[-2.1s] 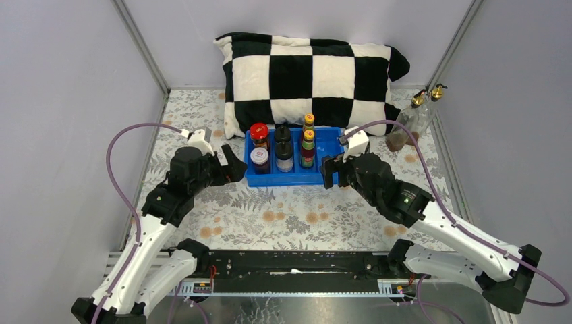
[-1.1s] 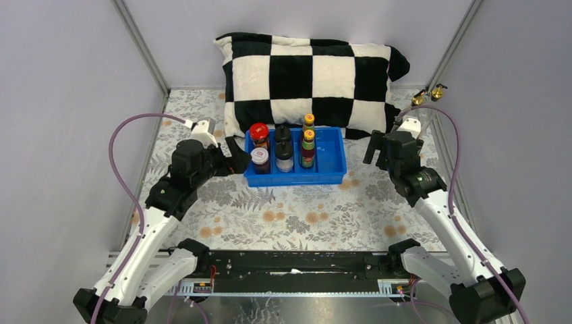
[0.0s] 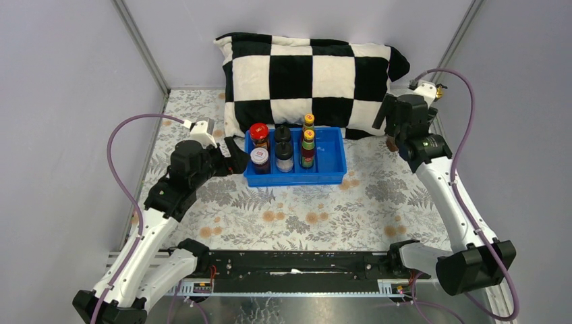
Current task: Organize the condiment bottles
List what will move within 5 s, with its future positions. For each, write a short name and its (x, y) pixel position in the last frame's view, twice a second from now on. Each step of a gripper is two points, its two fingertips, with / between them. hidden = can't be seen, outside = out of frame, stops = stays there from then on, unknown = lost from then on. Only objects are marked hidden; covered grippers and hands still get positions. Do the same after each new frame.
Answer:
right gripper: (374, 126)/(395, 137) (378, 128)/(401, 137) (379, 125)/(406, 133) (380, 119)/(409, 128) (382, 121)/(411, 128) (385, 123)/(412, 130) (388, 123)/(413, 130) (390, 123)/(413, 130) (392, 123)/(413, 130) stops

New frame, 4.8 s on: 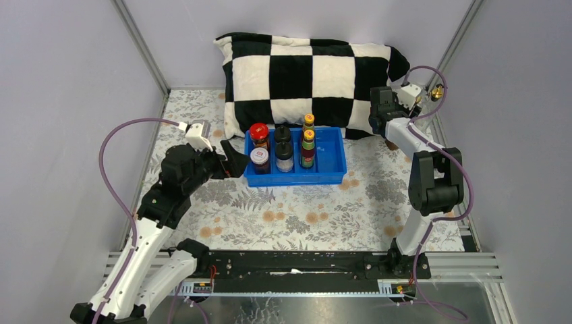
glass cruet with gold spout and dark sauce: (403, 124) (398, 129) (390, 138) (383, 131) (361, 118) (340, 115) (330, 122) stops
right gripper: (393, 123)/(410, 129) (387, 129)/(404, 135) (379, 138)/(396, 144) (372, 132)/(390, 138) (351, 121)/(369, 125) (330, 118)/(348, 120) (321, 125)/(339, 126) (319, 129)/(340, 130) (319, 131)/(342, 132) (324, 126)/(350, 128) (343, 163)/(360, 167)

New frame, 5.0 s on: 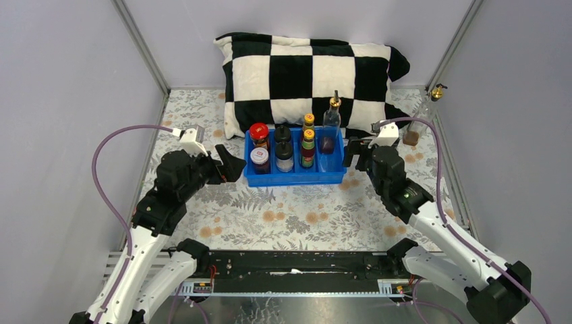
left gripper: (246, 163)/(237, 179) (246, 163)/(237, 179) (249, 155)/(239, 172) (252, 147)/(242, 165) (255, 151)/(243, 167) (255, 146)/(244, 162) (262, 56)/(248, 83) (264, 43)/(248, 75) (269, 80)/(248, 110) (268, 106)/(244, 134) (256, 112)/(235, 142)
right gripper: (345, 166)/(361, 170) (344, 170)/(360, 174) (326, 181)/(345, 181) (328, 179)/(347, 179) (358, 142)/(375, 149) (375, 116)/(392, 126) (334, 152)/(354, 157) (324, 171)/(341, 188) (318, 170)/(339, 190) (318, 173)/(337, 192) (336, 178)/(355, 200)

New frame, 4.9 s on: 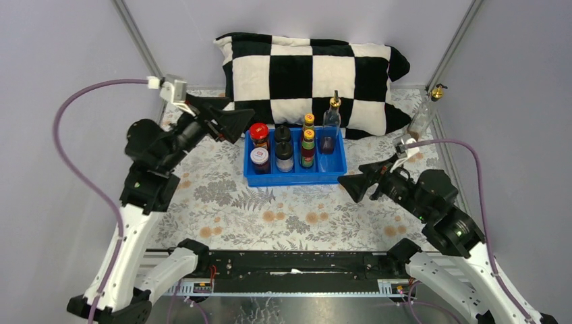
glass cruet with gold spout and brown sauce: (422, 117) (422, 117) (422, 117) (422, 117) (422, 117) (422, 117) (422, 117) (422, 117) (413, 122) (400, 129) (392, 139)
left gripper: (255, 111)/(234, 141) (263, 122)/(242, 147) (262, 139)/(244, 159) (260, 151)/(244, 168) (264, 156)/(246, 172) (267, 161)/(247, 176) (267, 161)/(247, 176) (267, 160)/(247, 176) (266, 159)/(246, 176) (265, 159)/(245, 175) (262, 158)/(243, 176)
right gripper: (338, 179)/(357, 202) (323, 168)/(341, 187) (349, 146)/(367, 158) (384, 132)/(408, 138) (391, 132)/(418, 138) (395, 128)/(421, 135) (404, 124)/(428, 131) (408, 122)/(426, 129) (400, 127)/(417, 133) (389, 133)/(406, 139) (381, 143)/(398, 149)

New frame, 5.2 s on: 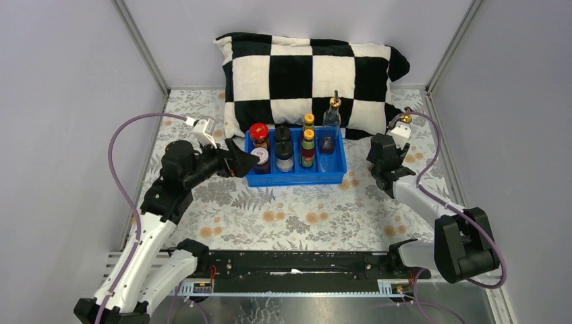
glass cruet with gold spout and brown sauce: (389, 144) (388, 146) (388, 146) (388, 146) (387, 146) (381, 148) (369, 150) (363, 151) (365, 148) (367, 145) (369, 138)
right gripper: (377, 148)/(395, 154) (375, 149)/(393, 157) (375, 149)/(393, 157) (375, 149)/(393, 157) (375, 149)/(392, 157) (369, 151)/(387, 158) (358, 154)/(376, 159) (353, 154)/(371, 159) (354, 152)/(373, 157) (356, 150)/(375, 154) (357, 144)/(376, 148)

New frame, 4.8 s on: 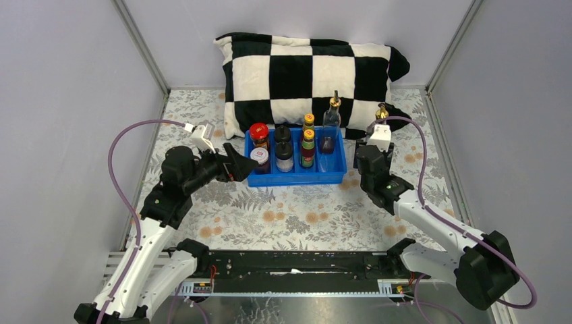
glass cruet with gold spout and brown sauce: (369, 142) (370, 129) (356, 126) (346, 127) (338, 130) (333, 133) (331, 136) (331, 138) (330, 142) stops
right gripper: (357, 148)/(376, 152) (357, 135)/(376, 140) (344, 135)/(362, 139) (335, 138)/(354, 141) (328, 141)/(347, 143) (323, 145)/(342, 146) (323, 148)/(341, 149) (322, 150)/(341, 151) (321, 153)/(339, 154) stops

